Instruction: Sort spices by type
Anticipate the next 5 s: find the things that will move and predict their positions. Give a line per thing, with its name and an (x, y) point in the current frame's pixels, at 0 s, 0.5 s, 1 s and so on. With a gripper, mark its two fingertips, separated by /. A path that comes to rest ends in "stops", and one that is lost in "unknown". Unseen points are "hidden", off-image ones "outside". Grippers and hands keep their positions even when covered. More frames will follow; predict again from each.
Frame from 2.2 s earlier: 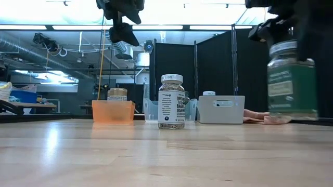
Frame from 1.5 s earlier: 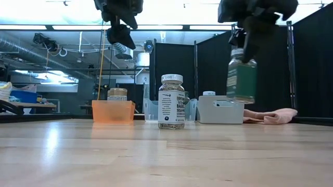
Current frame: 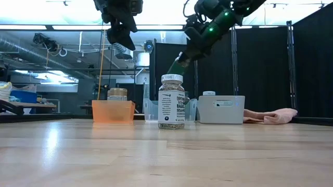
green-label spice jar: (177, 69) (167, 78) (164, 89) (166, 97) hidden hidden hidden hidden hidden hidden hidden
robot's left gripper: (135, 50)/(136, 33) (134, 50)/(136, 33) (134, 50)/(136, 33) (134, 50)/(136, 33) (134, 50)/(136, 33) (135, 50)/(136, 34) (135, 50)/(136, 34) (135, 50)/(136, 34) (136, 50)/(135, 35) (150, 51)/(143, 37) (171, 62)/(162, 48)
robot's right gripper: (179, 64)/(183, 66) (163, 73)/(168, 74) (160, 86)/(165, 85) (165, 97)/(169, 96) (172, 101)/(174, 100) (172, 102)/(174, 100) (171, 102)/(174, 100) (172, 102)/(176, 99) (175, 71)/(177, 70) (206, 12)/(206, 17) outside

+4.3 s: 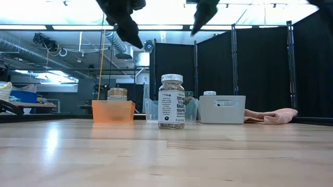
white-label bagel seasoning jar: (172, 102) (172, 102) (172, 102) (172, 102) (172, 102) (172, 102) (173, 102) (195, 74) (207, 51) (212, 68) (216, 78)
robot's left gripper: (142, 47)/(137, 35) (164, 63)/(155, 51) (181, 67)/(170, 55) (184, 80)/(174, 71) (183, 96)/(172, 90) (180, 105)/(171, 103) (178, 104)/(174, 102) (196, 78)/(197, 75) (206, 51)/(212, 47) (210, 66)/(217, 63) (214, 76)/(222, 74)
robot's right gripper: (194, 39)/(192, 40) outside outside outside outside outside outside outside outside stops

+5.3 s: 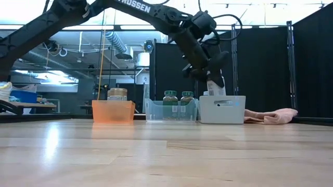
white-label bagel seasoning jar: (216, 87) (214, 99) (212, 103) stops
robot's left gripper: (214, 85)/(222, 84) (212, 99)/(219, 100) (209, 104)/(217, 105) (210, 104)/(221, 106) (212, 92)/(224, 91) (215, 49)/(225, 39) outside outside outside outside (72, 7)/outside

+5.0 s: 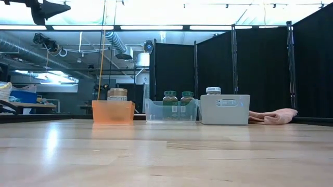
robot's left gripper: (72, 7)/outside (83, 22)/(80, 2) (92, 40)/(90, 22) (94, 53)/(93, 37) (93, 65)/(94, 52) stops
robot's right gripper: outside outside outside/(278, 2) (285, 10)/(267, 28) (266, 40)/(257, 52) (274, 38)/(261, 50) stops

